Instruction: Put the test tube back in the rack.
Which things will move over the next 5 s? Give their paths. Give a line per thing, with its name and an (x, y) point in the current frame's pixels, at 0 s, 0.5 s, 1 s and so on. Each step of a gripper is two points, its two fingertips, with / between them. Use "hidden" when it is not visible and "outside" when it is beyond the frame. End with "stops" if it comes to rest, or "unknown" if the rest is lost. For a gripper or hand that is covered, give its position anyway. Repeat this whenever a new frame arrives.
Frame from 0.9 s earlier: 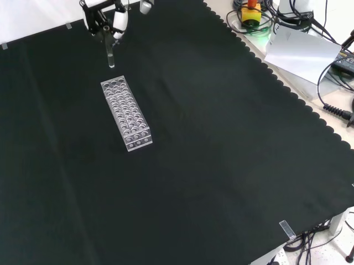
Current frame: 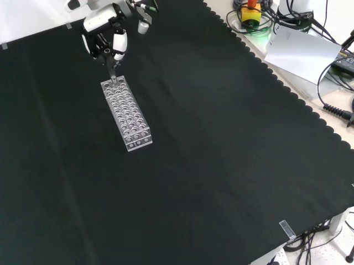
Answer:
clear test tube: (111, 68) (117, 75) (122, 77) (119, 78) (116, 79) (117, 81) (117, 82) (118, 87) (119, 93) stops
robot gripper: (103, 63)/(115, 65) (109, 70)/(120, 71) (113, 72)/(123, 75) (111, 73)/(122, 76) (108, 75)/(119, 77) (110, 76)/(121, 79) (110, 77)/(121, 80) (110, 81)/(121, 85) (111, 87)/(121, 90) (114, 91)/(123, 94) (110, 90)/(121, 91)

